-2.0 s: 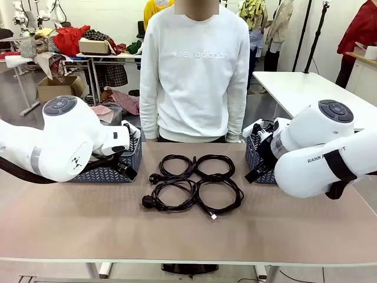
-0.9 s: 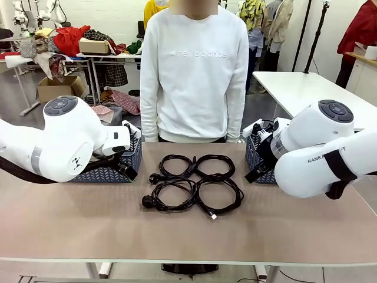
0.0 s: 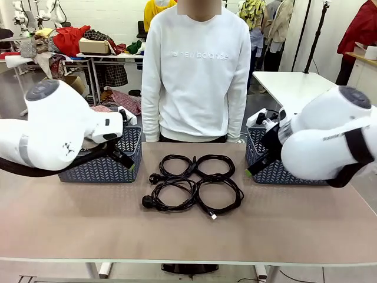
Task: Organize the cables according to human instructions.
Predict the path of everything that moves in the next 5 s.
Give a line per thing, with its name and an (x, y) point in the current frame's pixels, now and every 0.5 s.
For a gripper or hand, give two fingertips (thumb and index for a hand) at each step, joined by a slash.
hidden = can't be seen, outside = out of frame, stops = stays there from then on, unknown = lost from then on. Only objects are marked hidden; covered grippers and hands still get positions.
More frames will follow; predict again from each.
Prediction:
hand on the left: (157, 152)/(153, 159) (157, 151)/(153, 158) (157, 149)/(154, 156) (157, 149)/(154, 156) (156, 150)/(152, 157) (152, 146)/(148, 154) (137, 126)/(132, 135) (123, 106)/(116, 117) (114, 116)/(108, 132) (113, 115)/(107, 132) (110, 116)/(105, 132)
robot's left gripper: (131, 167)/(114, 153) (113, 156)/(100, 142) (101, 154)/(90, 141) (100, 154)/(89, 141) (100, 153)/(89, 141) (100, 153)/(89, 141) (100, 153)/(89, 141) (100, 153)/(89, 141) (100, 153)/(89, 141) (100, 153)/(89, 141) (103, 154)/(92, 141)
robot's right gripper: (265, 159)/(248, 172) (280, 147)/(267, 159) (290, 142)/(278, 153) stops

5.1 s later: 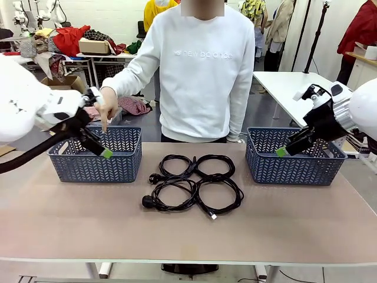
hand on the left: (110, 117)/(104, 133) (110, 118)/(105, 133) (109, 118)/(104, 133) (109, 118)/(104, 133) (109, 118)/(104, 133) (109, 118)/(105, 133) (113, 119)/(109, 134) (114, 118)/(110, 134) (115, 118)/(111, 134) (116, 117)/(112, 133) (127, 107)/(126, 118)
robot's left gripper: (107, 155)/(97, 141) (136, 162)/(132, 143) (156, 192)/(158, 170) (157, 206)/(161, 184) (158, 206)/(162, 185) (162, 211)/(166, 190) (167, 217)/(172, 196) (169, 217)/(174, 196) (170, 216)/(174, 202) (171, 212)/(173, 207) (172, 211)/(172, 208)

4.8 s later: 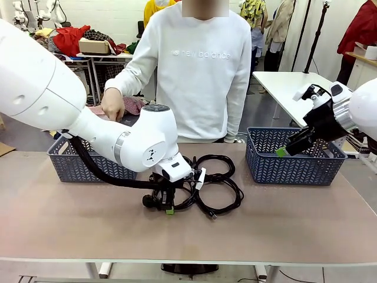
coiled black power cable: (171, 195) (171, 191) (168, 168) (148, 137) (127, 117) (115, 117) (115, 120) (113, 123) (111, 128) (110, 134) (110, 144)
hand on the left: (117, 117)/(112, 133) (142, 91)/(145, 97) (150, 139)/(147, 147) (157, 139)/(155, 147) (160, 142)/(158, 149) (160, 145)/(157, 152) (159, 146)/(156, 153) stops
robot's left gripper: (172, 211)/(172, 209) (170, 209)/(171, 205) (167, 182)/(168, 179) (152, 145)/(153, 141) (128, 128)/(128, 125) (115, 127)/(115, 124) (117, 129)/(117, 126) (116, 132)/(116, 129) (110, 138)/(110, 135) (107, 141)/(107, 139) (107, 146)/(107, 138)

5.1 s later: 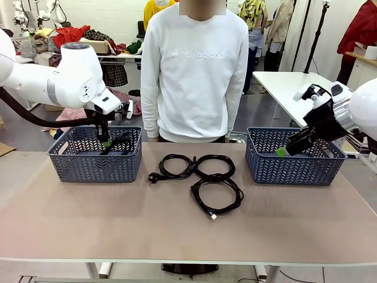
coiled black power cable: (111, 149) (108, 163) stops
hand on the right: (223, 148)/(224, 155) (223, 148)/(224, 155) (223, 148)/(224, 155) (223, 148)/(224, 155) (223, 148)/(224, 155) (222, 147)/(223, 154) (221, 147)/(223, 154) (221, 147)/(223, 154) (226, 136)/(224, 140) (252, 121)/(254, 126) (280, 125)/(292, 134)
robot's left gripper: (107, 146)/(107, 137) (104, 145)/(105, 133) (103, 147)/(104, 132) (103, 147)/(104, 132) (104, 147)/(105, 132) (122, 144)/(120, 129) (134, 159)/(134, 142) (135, 169)/(136, 150) stops

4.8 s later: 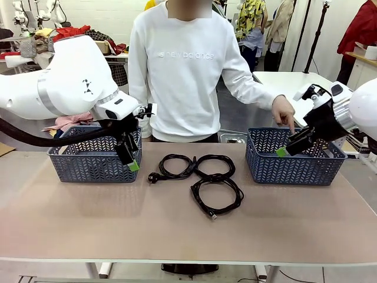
hand on the left: (151, 147)/(147, 154) (151, 147)/(148, 154) (152, 147)/(148, 154) (156, 147)/(152, 154) (159, 148)/(156, 155) stops
robot's right gripper: (290, 142)/(279, 153) (290, 142)/(279, 153) (290, 142)/(278, 153) (268, 146)/(256, 159) (249, 154)/(236, 168) (242, 159)/(228, 173) (242, 159)/(228, 173) (230, 174)/(214, 186) (222, 181)/(203, 191) (213, 186)/(194, 196) (213, 186)/(193, 196)

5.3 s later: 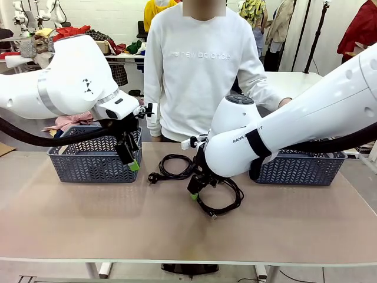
coiled black HDMI cable: (217, 196) (217, 196) (217, 196) (215, 194) (214, 193) (213, 189) (220, 175) (227, 160) (255, 135) (268, 122) (269, 120)
hand on the right: (283, 126)/(292, 136) (282, 126)/(291, 136) (282, 126)/(291, 136) (270, 117)/(277, 126) (259, 108)/(263, 116) (250, 100)/(252, 108) outside outside outside outside outside
robot's right gripper: (212, 188)/(193, 198) (210, 195)/(191, 205) (210, 196)/(191, 207) (204, 200)/(193, 207) (198, 203)/(196, 204) (198, 203)/(196, 204) (206, 199)/(203, 200) (222, 175)/(221, 177) (252, 145)/(252, 148) (267, 131)/(267, 133) (266, 132)/(265, 134)

